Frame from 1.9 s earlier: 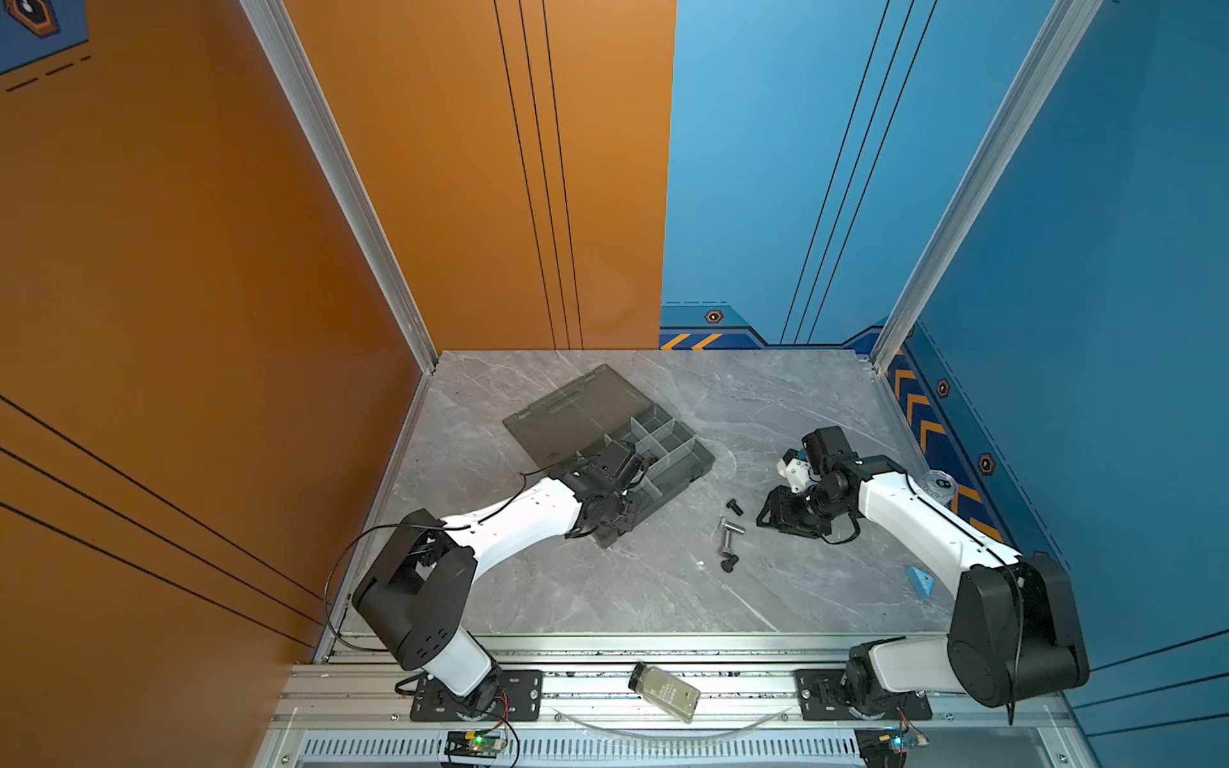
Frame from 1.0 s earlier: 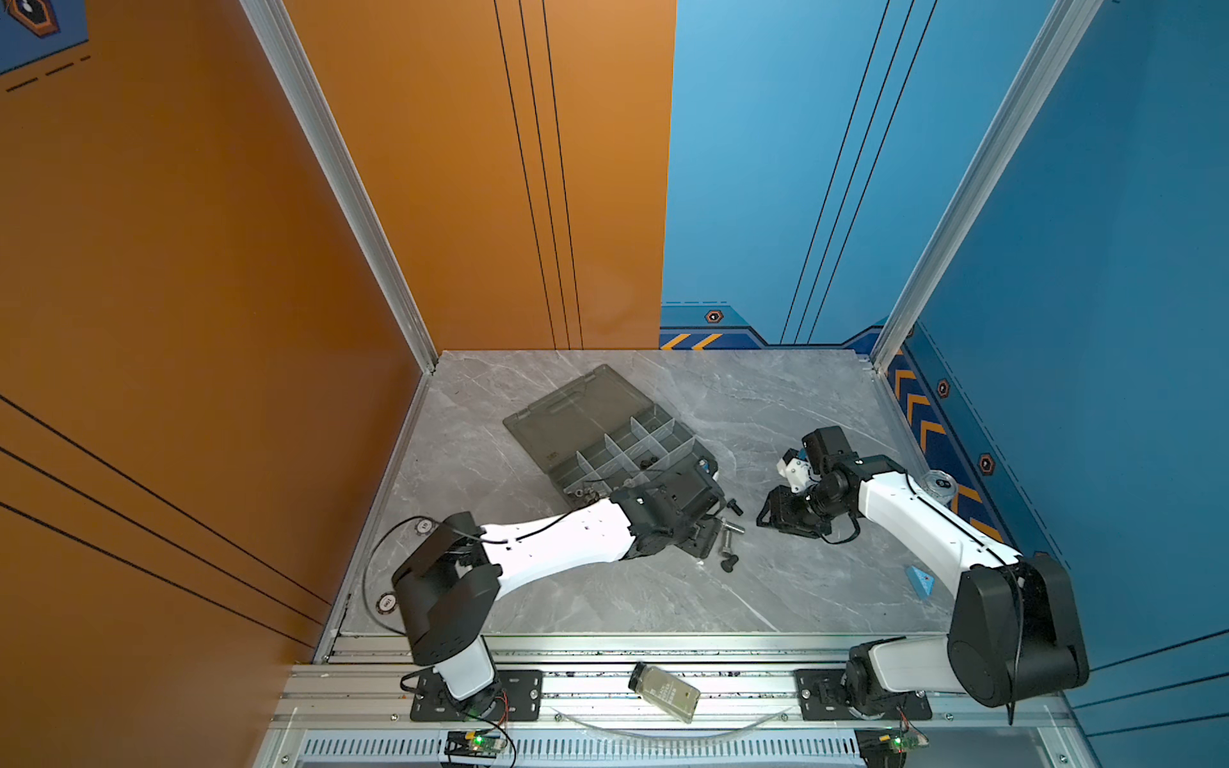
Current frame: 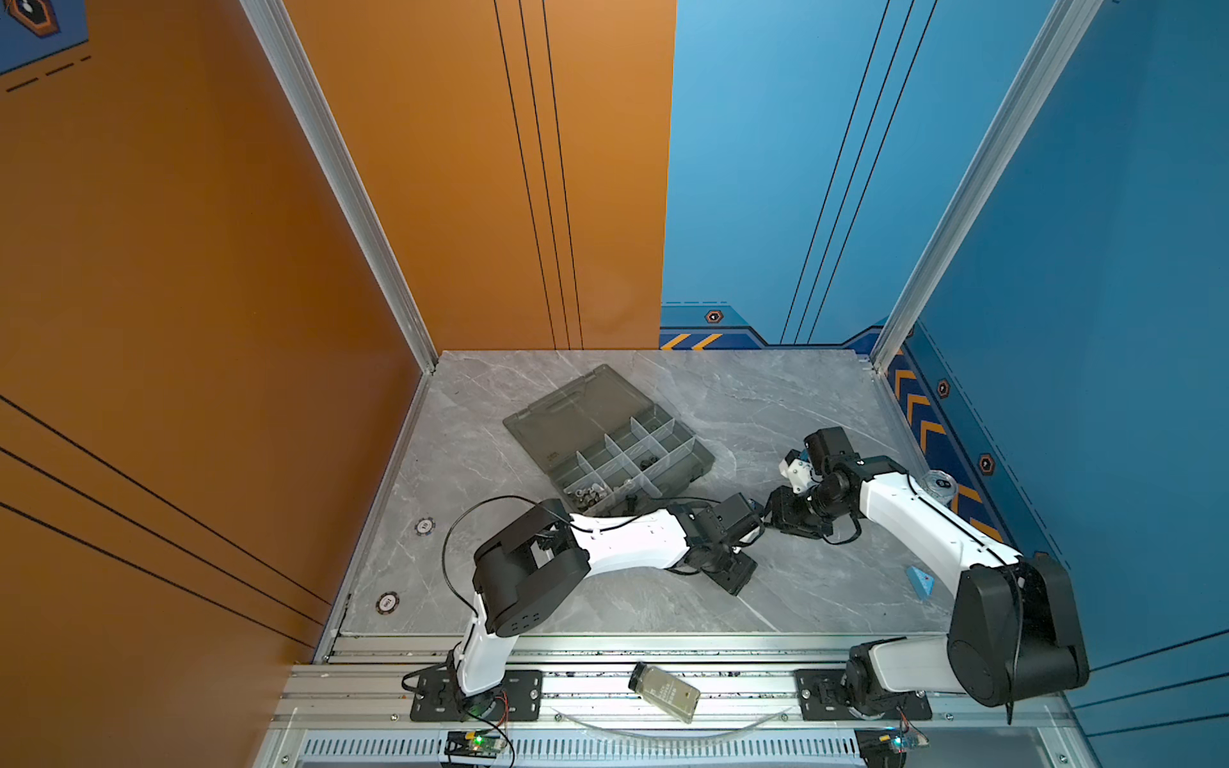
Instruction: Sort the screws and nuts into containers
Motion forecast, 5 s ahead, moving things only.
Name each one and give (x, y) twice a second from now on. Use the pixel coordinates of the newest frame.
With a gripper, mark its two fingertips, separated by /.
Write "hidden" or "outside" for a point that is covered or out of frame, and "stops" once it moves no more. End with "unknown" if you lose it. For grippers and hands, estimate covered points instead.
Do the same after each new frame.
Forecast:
robot's left gripper: (723, 560)/(748, 580) (722, 559)/(748, 577) (723, 561)/(744, 575) (729, 564)/(739, 570) (721, 557)/(730, 563) (688, 502)/(698, 507) (625, 496)/(635, 499) (617, 497)/(627, 500) (616, 497)/(628, 500) (609, 492)/(634, 499) (630, 491)/(657, 501)

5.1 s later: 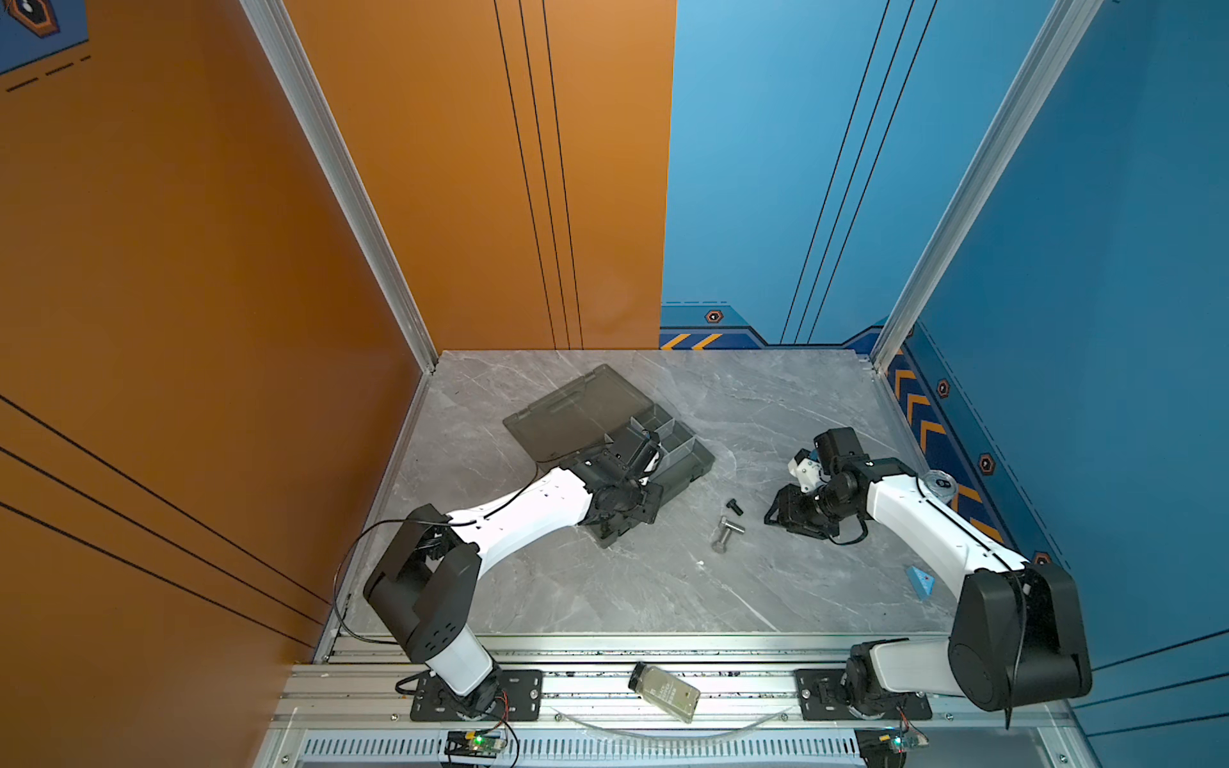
robot's left gripper: (633, 495)/(660, 505) (636, 500)/(666, 509) (615, 502)/(649, 509) (603, 504)/(639, 508) (598, 506)/(636, 508) (597, 508)/(634, 510) (591, 505)/(630, 507) (569, 512)/(612, 510) (556, 517)/(600, 512) stops
robot's right gripper: (765, 521)/(786, 528) (744, 501)/(765, 503) (728, 504)/(749, 502) (723, 504)/(743, 502) (724, 509)/(740, 506) (727, 508)/(736, 506) (721, 489)/(730, 487) (680, 449)/(689, 447) (650, 470)/(658, 467) (629, 490)/(637, 487) (629, 496)/(638, 492)

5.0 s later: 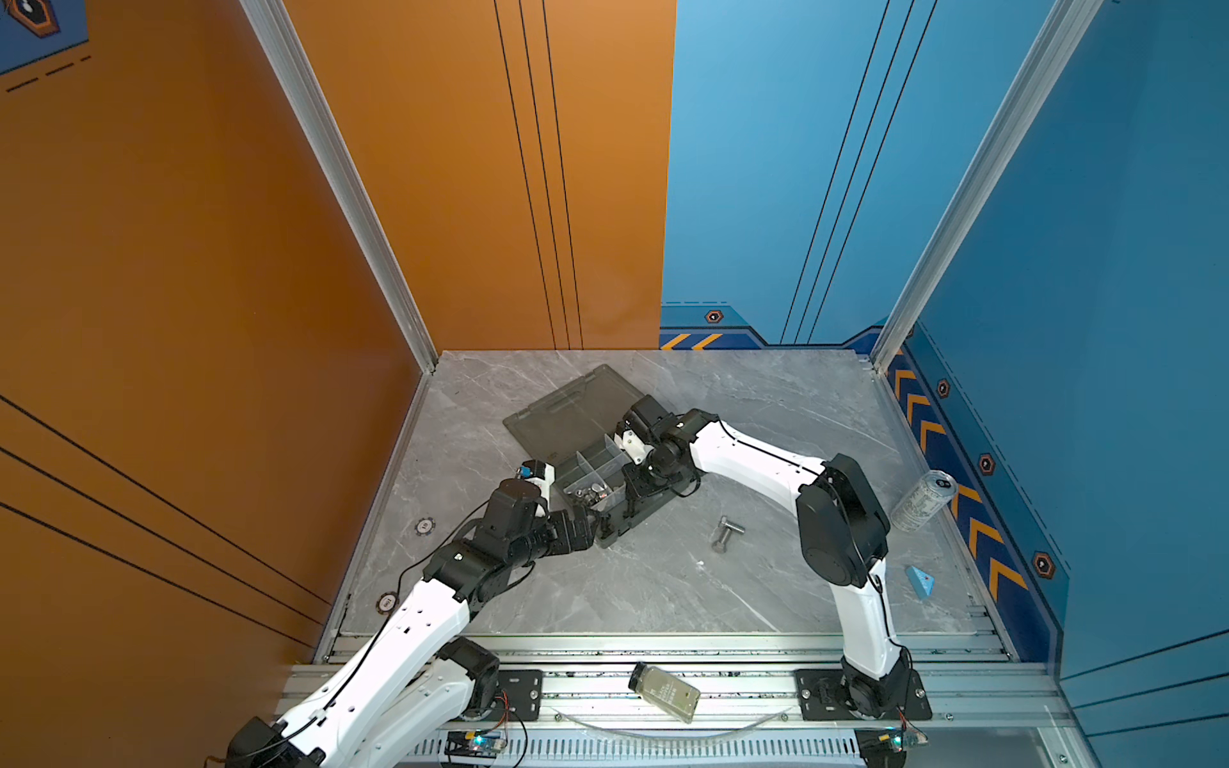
robot's left gripper: (555, 522)/(598, 516) (556, 523)/(599, 517) (576, 521)/(619, 520) (632, 513)/(678, 523) (684, 513)/(728, 531) (702, 531)/(745, 557) (701, 535)/(739, 559) (705, 538)/(734, 557) (710, 542)/(729, 555) stops
robot's right gripper: (629, 495)/(638, 491) (628, 498)/(642, 492) (657, 467)/(674, 462) (711, 469)/(730, 469) (745, 475)/(764, 479) (753, 478)/(773, 484) stops

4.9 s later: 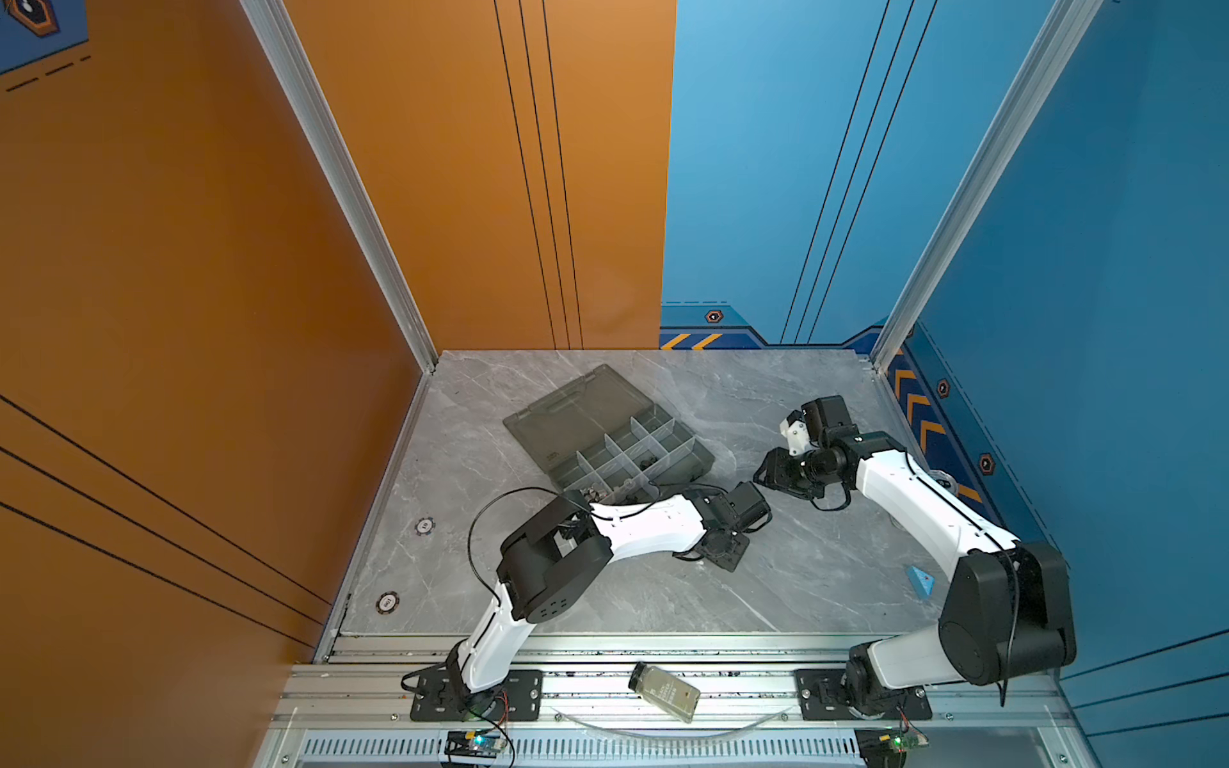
robot's left gripper: (717, 545)/(728, 552) (706, 532)/(718, 539) (684, 481)/(695, 488) (666, 466)/(676, 472) (667, 468)/(677, 473) (663, 465)/(683, 476) (666, 455)/(695, 471) (684, 481)/(713, 505) (698, 506)/(727, 532) (708, 519)/(734, 549) (721, 514)/(747, 544)
robot's right gripper: (755, 479)/(774, 485) (757, 480)/(776, 487) (753, 483)/(771, 490) (736, 492)/(754, 499) (733, 495)/(752, 501) (734, 499)/(753, 505) (735, 500)/(754, 505) (748, 492)/(767, 499) (756, 494)/(775, 501) (767, 494)/(787, 502) (772, 495)/(791, 505)

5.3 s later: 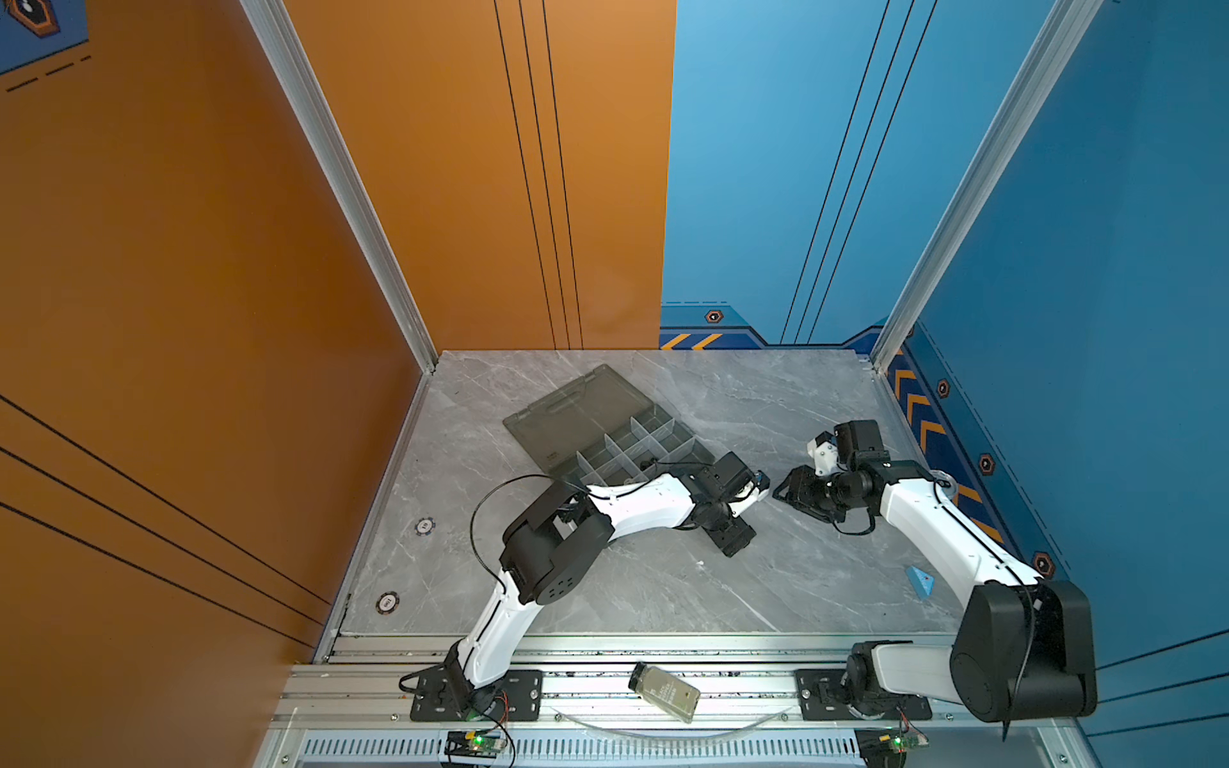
silver bolt: hidden hidden hidden hidden (743, 541) (737, 539) (721, 531) (709, 503) (688, 459) hidden hidden
robot's left gripper: (723, 515)/(747, 545) (727, 524)/(745, 548) (726, 531)/(740, 550) (725, 534)/(736, 550) (727, 538)/(734, 548) (724, 535)/(732, 545) (700, 526)/(709, 534) (694, 506)/(704, 514) (673, 463)/(683, 468) stops

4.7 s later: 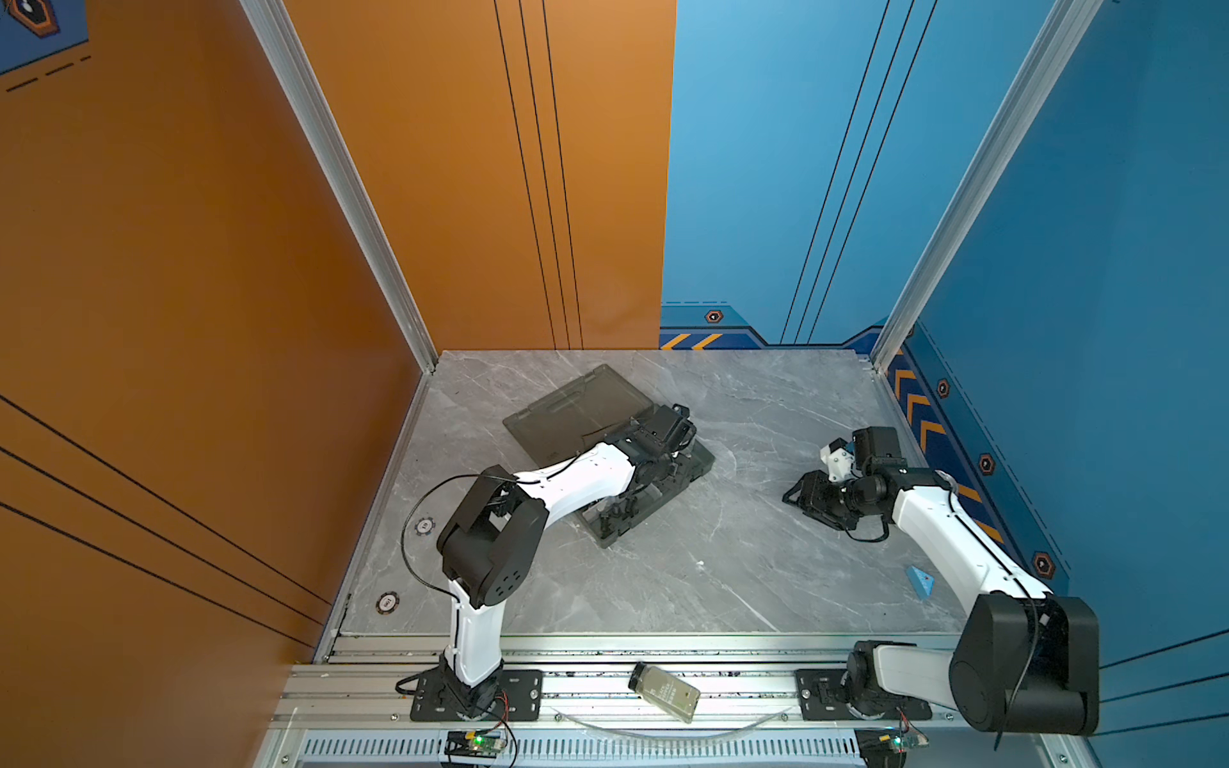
robot's left gripper: (666, 462)/(676, 467) (665, 464)/(675, 468) (658, 461)/(681, 470) (645, 439)/(690, 455) (581, 477)/(630, 491) (502, 493)/(556, 497) (461, 504)/(515, 499) (451, 502)/(502, 494) (459, 495)/(507, 487) (471, 471)/(518, 468) (478, 460)/(523, 457)
robot's right gripper: (784, 499)/(803, 510) (783, 499)/(803, 511) (783, 499)/(803, 511) (781, 497)/(802, 508) (785, 476)/(808, 484) (790, 449)/(815, 455) (789, 448)/(815, 451) (790, 449)/(816, 450) (795, 457)/(823, 458) (799, 462)/(828, 464) (795, 458)/(841, 461)

